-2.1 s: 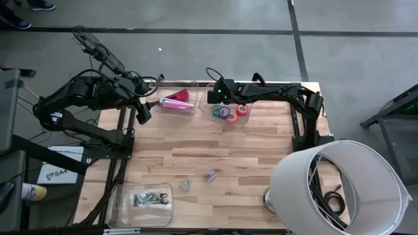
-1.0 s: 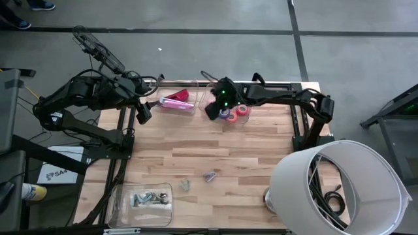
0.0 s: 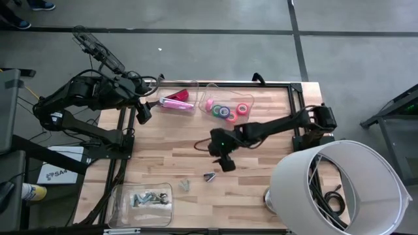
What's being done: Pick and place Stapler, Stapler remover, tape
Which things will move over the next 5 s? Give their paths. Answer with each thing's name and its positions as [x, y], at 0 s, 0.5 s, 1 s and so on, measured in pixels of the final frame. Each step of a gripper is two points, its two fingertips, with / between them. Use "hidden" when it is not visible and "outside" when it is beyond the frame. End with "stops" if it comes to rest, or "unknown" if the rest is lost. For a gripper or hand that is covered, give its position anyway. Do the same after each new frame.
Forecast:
purple staple remover: [210, 176] [210, 176] [210, 176] [210, 177] [210, 177] [208, 170] [205, 157] [204, 138] [208, 124] stops
robot's left gripper: [152, 90]/[158, 102] [152, 90]/[158, 102] [152, 90]/[158, 102] [151, 90]/[158, 102] [151, 90]/[157, 102] [151, 90]/[157, 102] [151, 90]/[157, 102] [161, 92]/[167, 105] [184, 104]/[185, 118] [202, 114]/[202, 128] [208, 116]/[208, 129]
robot's right gripper: [213, 162]/[209, 152] [215, 175]/[210, 163] [214, 179]/[209, 168] [213, 181]/[208, 170] [212, 182]/[208, 172] [211, 179]/[210, 175] [206, 167]/[207, 164] [202, 142]/[203, 138] [209, 125]/[210, 121] stops

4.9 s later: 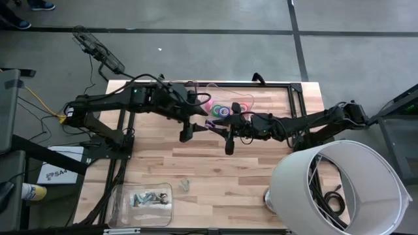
purple staple remover: [210, 123] [209, 122] [208, 122] [200, 126] [191, 130] [183, 134] hidden hidden hidden hidden hidden
robot's left gripper: [208, 116]/[207, 129] [208, 115]/[208, 129] [208, 117]/[208, 127] [208, 121]/[208, 125] [208, 119]/[208, 123] [184, 131]/[184, 134] [162, 155]/[162, 159] [148, 179]/[148, 183] [145, 197]/[146, 201] [141, 203]/[143, 207] [141, 203]/[144, 207]
robot's right gripper: [209, 127]/[210, 123] [208, 125]/[209, 121] [208, 126]/[209, 122] [208, 126]/[209, 122] [208, 130]/[209, 119] [210, 133]/[211, 123] [210, 134]/[212, 124] [210, 135]/[212, 126] [212, 143]/[214, 135] [211, 153]/[214, 146] [214, 159]/[218, 153]

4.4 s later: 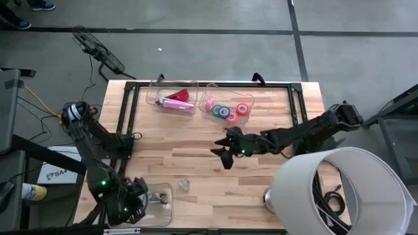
robot's left gripper: [142, 202]/[144, 206] [141, 203]/[144, 207] [139, 202]/[144, 208] [136, 202]/[142, 211] [148, 177]/[154, 187] [169, 155]/[176, 164] [180, 159]/[190, 163] [182, 166]/[193, 169] [177, 171]/[193, 172] [177, 176]/[193, 177] [176, 179]/[191, 181]
robot's right gripper: [211, 151]/[214, 144] [214, 159]/[218, 153] [214, 160]/[218, 153] [214, 160]/[218, 153] [214, 160]/[219, 153] [215, 165]/[219, 158] [218, 167]/[222, 160] [228, 170]/[232, 162] stops

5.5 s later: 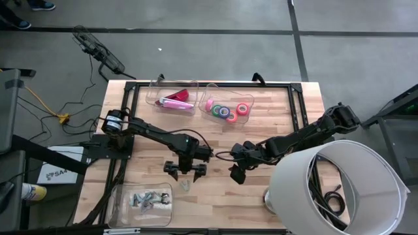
pale green staple remover: [185, 185] [185, 185] [185, 185] [185, 185] [185, 186] [185, 187] [185, 187] [189, 183] [192, 176] [186, 164] [173, 173]
robot's left gripper: [177, 181]/[193, 183] [177, 181]/[192, 183] [176, 184]/[191, 186] [178, 184]/[190, 187] [180, 185]/[188, 186] [183, 184]/[186, 185] [184, 184]/[187, 185] [185, 183]/[189, 184] [193, 175]/[196, 175] [188, 161]/[191, 163] [178, 156]/[181, 158]

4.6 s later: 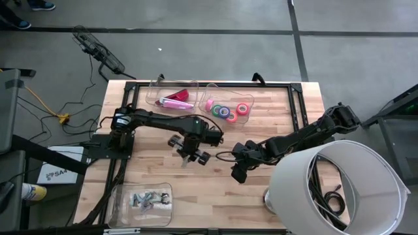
pale green staple remover: [185, 162] [171, 176] [156, 191] [145, 203] [143, 206] [144, 207] [148, 212] stops
robot's left gripper: [185, 160]/[188, 162] [177, 156]/[180, 159] [162, 180]/[165, 183] [146, 199]/[149, 202] [143, 201]/[147, 206] [141, 202]/[148, 210] [141, 202]/[150, 214] [168, 163]/[177, 174] [193, 108]/[200, 121] [197, 102]/[200, 114] [179, 114]/[180, 125]
robot's right gripper: [232, 169]/[235, 161] [232, 169]/[235, 162] [232, 169]/[235, 162] [232, 170]/[236, 162] [233, 171]/[236, 163] [234, 171]/[237, 164] [235, 173]/[238, 165] [235, 172]/[237, 164] [233, 156]/[235, 148] [236, 136]/[237, 128] [250, 130]/[248, 123]

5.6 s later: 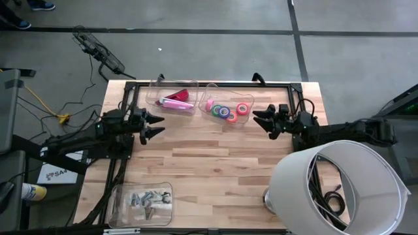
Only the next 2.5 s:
robot's left gripper: [165, 119]/[166, 129] [165, 122]/[165, 131] [165, 125]/[165, 134] [164, 129]/[161, 139] [164, 123]/[163, 133] [163, 119]/[165, 128]
robot's right gripper: [252, 118]/[252, 113] [252, 117]/[252, 112] [257, 124]/[255, 117] [261, 129]/[261, 123] stops

